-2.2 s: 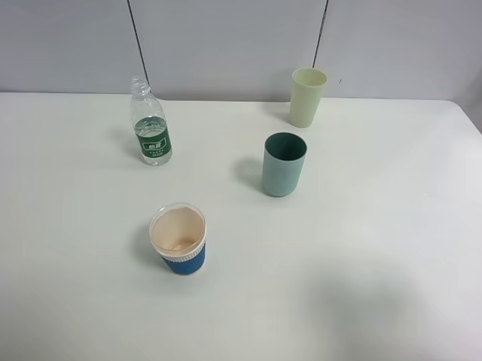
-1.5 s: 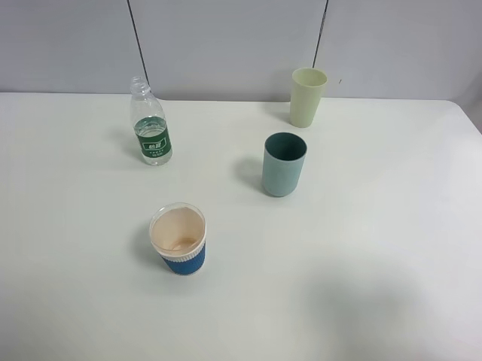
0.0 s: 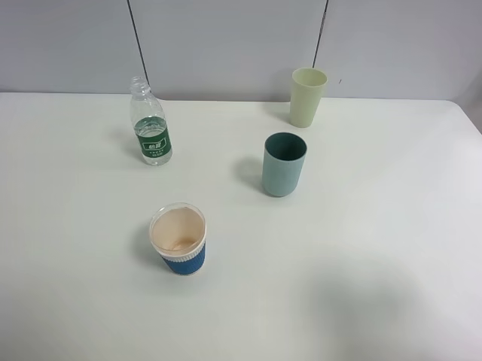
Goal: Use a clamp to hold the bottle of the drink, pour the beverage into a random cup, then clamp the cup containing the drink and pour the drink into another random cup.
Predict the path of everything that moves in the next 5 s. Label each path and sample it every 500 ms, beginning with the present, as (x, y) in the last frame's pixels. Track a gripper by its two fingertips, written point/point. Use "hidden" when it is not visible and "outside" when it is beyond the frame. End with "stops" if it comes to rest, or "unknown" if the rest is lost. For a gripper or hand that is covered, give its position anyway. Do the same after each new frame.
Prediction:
left gripper: outside outside outside outside (41, 161)/(6, 138) (63, 172)/(30, 148) (95, 178)/(62, 154) (120, 172)/(85, 150) (141, 167)/(105, 147) (154, 165)/(119, 144) (168, 155)/(132, 136)

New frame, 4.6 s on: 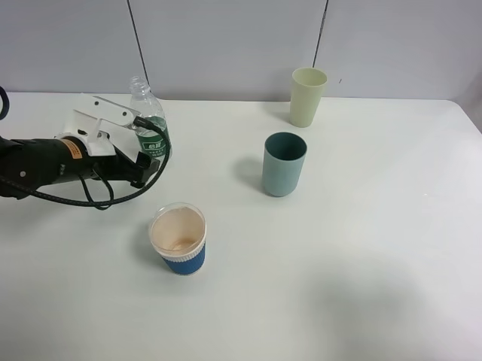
clear water bottle with green label: (151, 124) (151, 124) (151, 124) (150, 123) (149, 122) (157, 121) (172, 118) (184, 108) (193, 100) (205, 106) (231, 110)
left gripper: (158, 165)/(123, 144) (172, 151)/(135, 133) (183, 141)/(143, 124) (179, 137)/(144, 123) (171, 135)/(145, 125) (174, 138)/(148, 124) (184, 137)/(158, 119) (195, 127)/(169, 105) (200, 120)/(178, 91) (205, 126)/(189, 87) (223, 126)/(221, 84)

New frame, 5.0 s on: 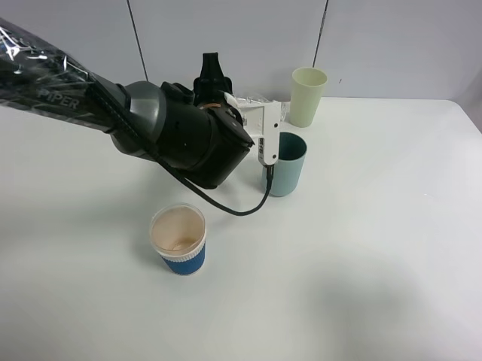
clear water bottle with green label: (233, 110) (233, 104) (233, 99) (231, 93) (229, 88) (227, 85) (227, 82) (230, 78) (234, 73) (237, 71) (240, 68)
left gripper: (224, 126)/(224, 84) (221, 120)/(229, 77) (218, 114)/(231, 75) (215, 108)/(230, 71) (211, 103)/(227, 66) (209, 99)/(227, 64) (208, 95)/(228, 61) (209, 91)/(230, 56) (211, 83)/(233, 50) (212, 80)/(235, 47) (215, 75)/(240, 44)

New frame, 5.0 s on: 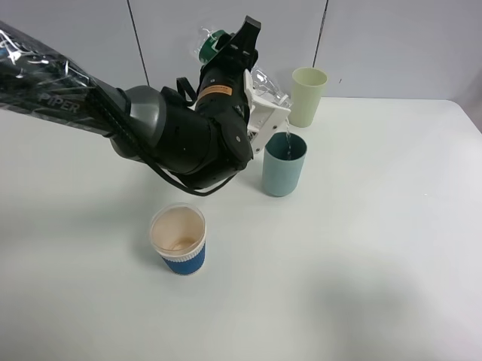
clear water bottle with green label: (240, 68) (251, 60) (230, 58) (225, 56) (221, 53) (188, 50) (156, 48) (130, 54) (120, 95) (132, 116) (134, 122)
left gripper: (215, 75)/(240, 44) (224, 63)/(251, 35) (209, 67)/(229, 33) (213, 71)/(218, 30) (222, 73)/(208, 32) (199, 70)/(178, 42) (175, 68)/(148, 52) (155, 74)/(125, 63) (145, 114)/(117, 104) (155, 131)/(127, 120) (157, 135)/(129, 125)

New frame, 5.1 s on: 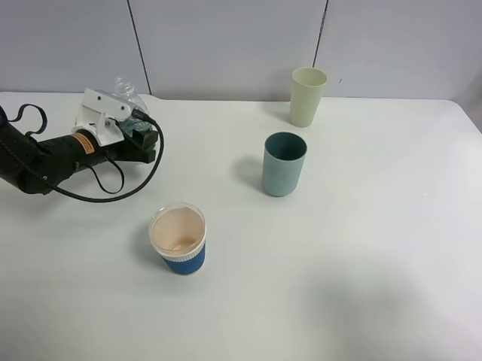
left gripper: (157, 136)/(130, 126) (163, 138)/(121, 121) (118, 125)/(65, 107) (91, 107)/(23, 90) outside outside outside outside outside outside outside

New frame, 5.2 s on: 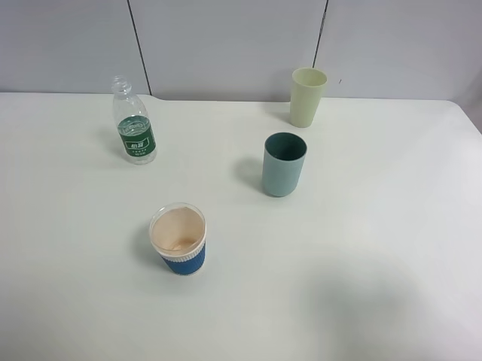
right gripper: outside outside outside outside outside outside outside outside (378, 155)/(427, 129) (334, 153)/(387, 129) (330, 183)/(379, 159)

